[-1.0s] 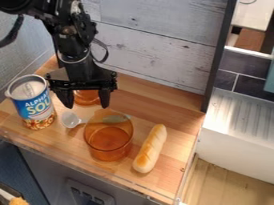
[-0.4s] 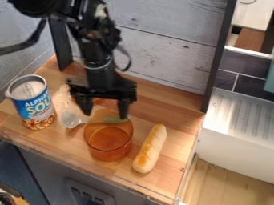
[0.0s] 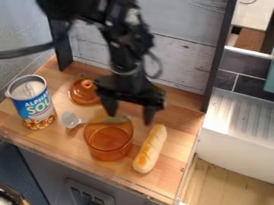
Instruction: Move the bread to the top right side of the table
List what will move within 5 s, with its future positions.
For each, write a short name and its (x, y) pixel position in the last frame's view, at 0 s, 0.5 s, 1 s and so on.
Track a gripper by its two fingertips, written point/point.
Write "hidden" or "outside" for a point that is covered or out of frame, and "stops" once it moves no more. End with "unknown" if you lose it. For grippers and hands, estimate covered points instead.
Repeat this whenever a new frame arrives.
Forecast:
toy bread loaf: (151, 148) (151, 148) (151, 148) (151, 147) (150, 143) (145, 124) (150, 107) (153, 98) (154, 94) (156, 94) (158, 96)
black robot gripper: (111, 116)/(148, 125) (133, 126)/(167, 136) (141, 135)/(172, 146) (142, 142)/(169, 152) (142, 137)/(166, 145) (134, 121)/(158, 121) (136, 108)/(156, 99) (139, 102)/(153, 89) (142, 101)/(150, 86) (146, 101)/(153, 87) (147, 103)/(154, 88)

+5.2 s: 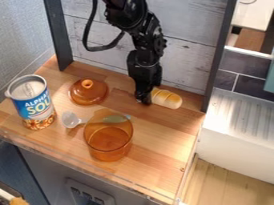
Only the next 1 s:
black robot gripper: (147, 104)/(154, 89) (146, 101)/(157, 80) (142, 93)/(154, 71)

